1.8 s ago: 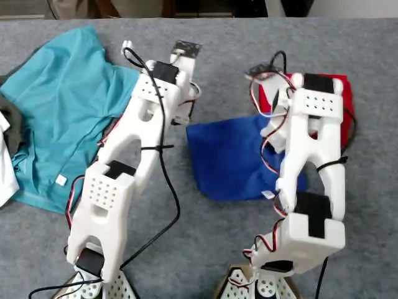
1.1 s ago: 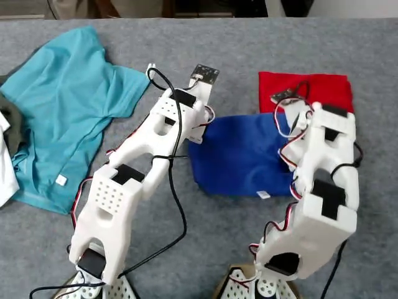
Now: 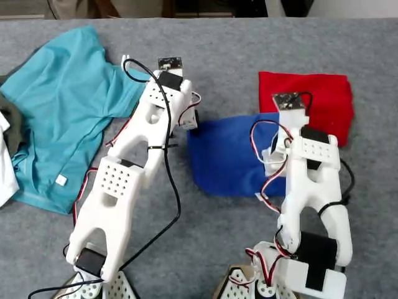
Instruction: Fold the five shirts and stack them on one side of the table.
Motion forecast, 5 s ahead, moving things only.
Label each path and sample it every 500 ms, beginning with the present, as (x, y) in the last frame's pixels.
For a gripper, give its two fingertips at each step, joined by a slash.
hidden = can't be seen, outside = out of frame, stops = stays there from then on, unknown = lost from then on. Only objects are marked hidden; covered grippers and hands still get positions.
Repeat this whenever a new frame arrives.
blue shirt: (246, 156) (247, 157) (250, 146) (253, 132) (256, 118) (272, 95) (312, 80) (290, 103) stops
left gripper: (178, 127)/(195, 132) (188, 128)/(199, 131) (192, 116)/(201, 119) (195, 101)/(202, 103) (198, 86)/(203, 88) (212, 66)/(217, 68) (248, 50)/(252, 53) (241, 73)/(260, 78) (172, 64)/(192, 67) (110, 68)/(130, 71) (74, 130)/(95, 131)
right gripper: (281, 163)/(300, 161) (286, 165)/(296, 164) (291, 153)/(299, 153) (297, 138)/(304, 138) (303, 122)/(310, 123) (320, 100)/(326, 101) (359, 87)/(366, 88) (346, 103)/(361, 107) (331, 108)/(345, 107) (312, 122)/(326, 118) (282, 176)/(291, 173)

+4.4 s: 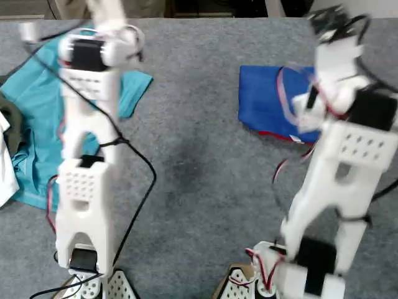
white printed shirt: (6, 164) (6, 164) hidden hidden hidden hidden (6, 164) (6, 163) (6, 162) (6, 159) (42, 137)
left gripper: (117, 56)/(137, 59) (81, 118)/(102, 119) (57, 159)/(80, 157) (45, 184)/(70, 175) (33, 156)/(58, 145) (25, 142)/(51, 131) (24, 141)/(47, 130) (22, 134)/(38, 124) outside outside outside
right gripper: (318, 111)/(333, 107) (288, 165)/(298, 162) (271, 198)/(278, 195) (266, 211)/(272, 208) stops

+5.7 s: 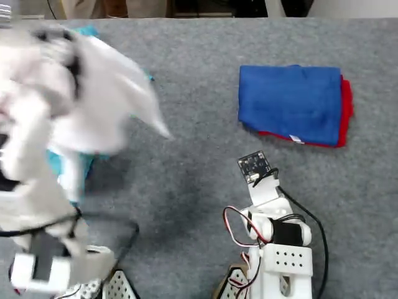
white printed shirt: (93, 106) (123, 135) (153, 163) (170, 181) (170, 181) (170, 181) (170, 181) (170, 181) (168, 180) (160, 173) (175, 154)
turquoise shirt: (67, 116) (67, 116) (67, 116) (67, 114) (53, 111) (34, 117) (32, 121) stops
dark olive shirt: hidden hidden hidden (24, 103) (21, 96) (17, 88) stops
left gripper: (65, 62)/(72, 62) (54, 84)/(69, 79) (43, 106)/(66, 96) (37, 127)/(62, 114) (37, 137)/(59, 126) outside (0, 106)/(21, 90) (19, 140)/(42, 126) (38, 189)/(64, 178) (19, 206)/(42, 192) (29, 208)/(52, 195)
right gripper: (266, 211)/(272, 208) (266, 211)/(272, 208) (266, 211)/(272, 208) (266, 211)/(272, 208) (266, 211)/(272, 208) (264, 204)/(271, 201) (250, 174)/(260, 168) (212, 171)/(224, 160) (170, 183)/(182, 170) (171, 151)/(176, 148) (212, 124)/(218, 121)

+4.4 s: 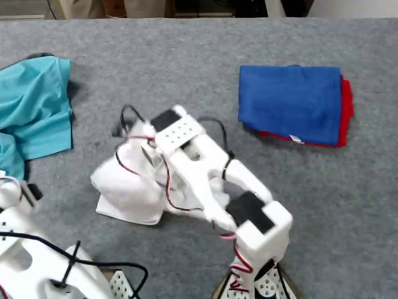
white printed shirt: (157, 177) (172, 158) (185, 145) (187, 151) (190, 158) (190, 159) (190, 159) (190, 159) (190, 159) (189, 156) (189, 153)
left gripper: (17, 206)/(40, 192) (27, 208)/(50, 195) (44, 209)/(67, 198) (92, 202)/(112, 202) (140, 196)/(158, 207) (136, 186)/(151, 195) (109, 171)/(124, 174) (115, 178)/(131, 182) (155, 191)/(175, 202) (149, 181)/(162, 188) (142, 171)/(149, 174)
right gripper: (163, 157)/(168, 153) (204, 129)/(209, 126) (238, 112)/(245, 109) (249, 134)/(255, 131) (259, 156)/(265, 153) (261, 160)/(267, 158) stops

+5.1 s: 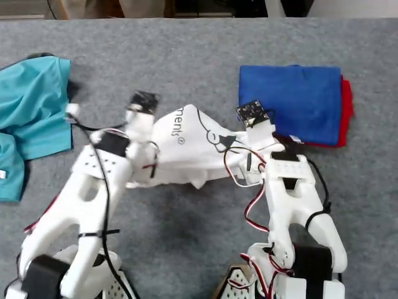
white printed shirt: (188, 152) (168, 153) (148, 155) (133, 159) (134, 177) (139, 181) (141, 178) (142, 177) (144, 176) (146, 175) (147, 174)
left gripper: (141, 169)/(147, 171) (112, 168)/(118, 170) (83, 167)/(90, 168) (62, 170)/(72, 169) (71, 185)/(97, 183) (76, 192)/(111, 189) (71, 188)/(99, 186) (64, 183)/(85, 179) (55, 176)/(73, 168) (63, 167)/(83, 160) (72, 158)/(92, 152)
right gripper: (261, 160)/(267, 158) (237, 145)/(243, 142) (213, 130)/(219, 126) (193, 121)/(198, 116) (191, 132)/(196, 127) (197, 132)/(202, 128) (201, 130)/(206, 126) (205, 131)/(210, 127) (215, 133)/(220, 129) (216, 130)/(223, 125) (216, 128)/(226, 120)

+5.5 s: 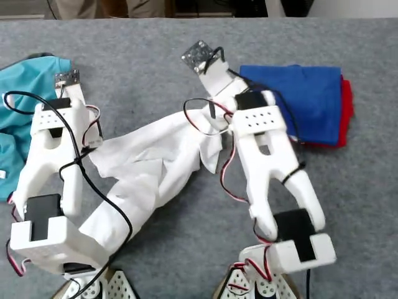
left gripper: (81, 149)/(101, 145) (86, 154)/(105, 152) (90, 162)/(109, 160) (87, 170)/(106, 168) (70, 175)/(88, 170) (59, 180)/(76, 173) stops
right gripper: (217, 125)/(229, 116) (224, 148)/(237, 139) (230, 168)/(244, 158) (229, 172)/(243, 162) (215, 166)/(229, 156) (203, 168)/(216, 157) (203, 169)/(216, 158) (203, 164)/(216, 154) (203, 160)/(216, 150) (207, 159)/(218, 151) (211, 158)/(219, 152)

